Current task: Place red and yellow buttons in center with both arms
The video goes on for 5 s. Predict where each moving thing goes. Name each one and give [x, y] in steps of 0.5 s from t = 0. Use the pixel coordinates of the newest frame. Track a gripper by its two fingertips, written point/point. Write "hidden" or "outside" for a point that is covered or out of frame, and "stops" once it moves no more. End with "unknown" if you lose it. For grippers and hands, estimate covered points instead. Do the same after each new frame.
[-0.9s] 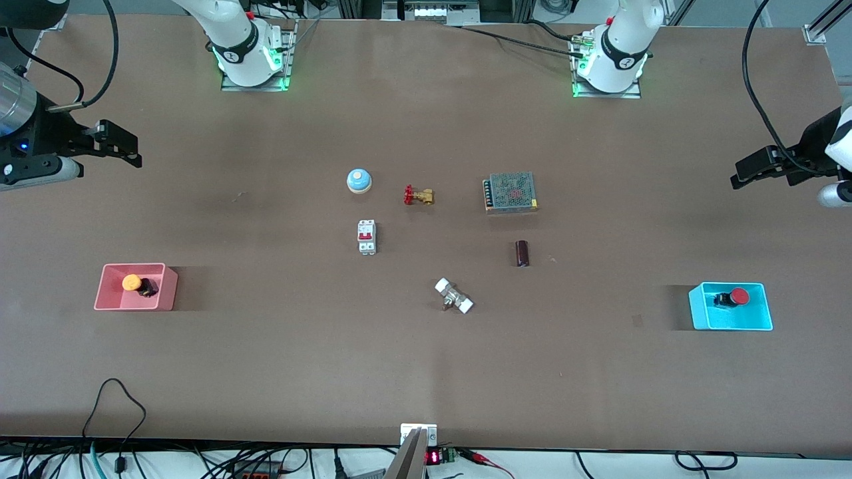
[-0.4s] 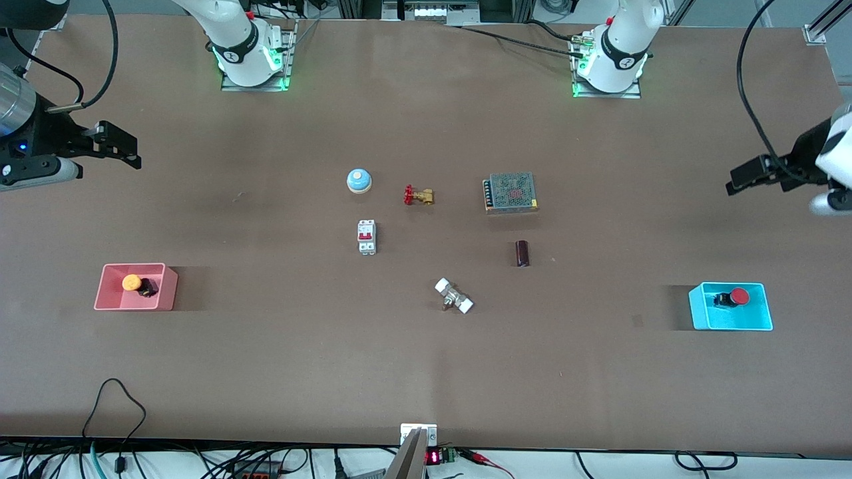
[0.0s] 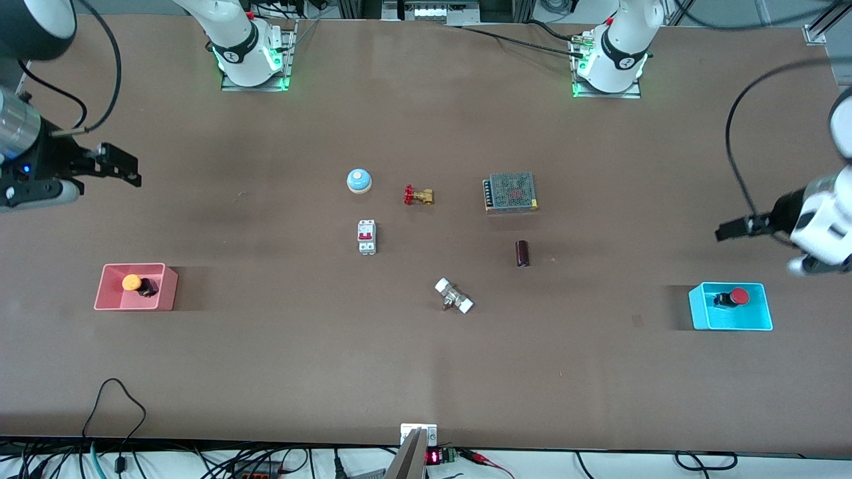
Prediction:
yellow push button: [138, 285] [138, 285] [138, 285] [138, 285] [138, 285] [138, 285] [138, 285] [138, 285] [130, 273] [121, 260] [159, 244]
red push button: [732, 298] [732, 298] [732, 298] [732, 298] [732, 298] [733, 297] [737, 295] [753, 292] [708, 274] [658, 256] [627, 246]
robot's left gripper: [718, 236]/[761, 230] [713, 290]/[750, 282] [723, 305]/[759, 299] [716, 302]/[751, 298] [714, 298]/[749, 296] [714, 296]/[745, 296] [718, 289]/[733, 290] [738, 290]/[755, 291] [662, 254]/[678, 254] [629, 241]/[644, 240] [614, 243]/[628, 241]
robot's right gripper: [85, 190]/[137, 182] [99, 230]/[147, 219] [95, 276]/[138, 260] [105, 295]/[145, 281] [104, 290]/[145, 281] [107, 293]/[147, 285] [114, 293]/[151, 285] [125, 292]/[148, 287] [131, 291]/[145, 288] [119, 283]/[134, 279] [156, 245]/[172, 241]

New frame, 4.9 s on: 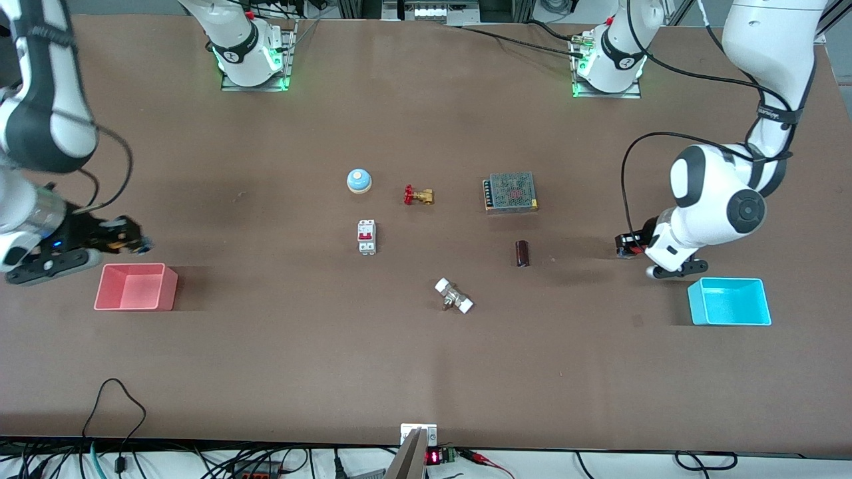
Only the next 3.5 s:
yellow push button: [128, 243] [247, 246] [299, 250] [313, 254] stops
robot's left gripper: [617, 244]/[632, 242] [608, 241]/[621, 238] [613, 253]/[640, 248] [669, 275]/[706, 268] [710, 253]/[755, 248] [728, 231]/[778, 228] [734, 211]/[786, 210] [734, 207]/[786, 205]
robot's right gripper: [124, 250]/[140, 245] [249, 250]/[264, 248] [291, 259]/[306, 258] [307, 262]/[321, 261] [304, 263]/[324, 261] [280, 270]/[319, 269] [120, 214]/[170, 213] [86, 176]/[137, 178]

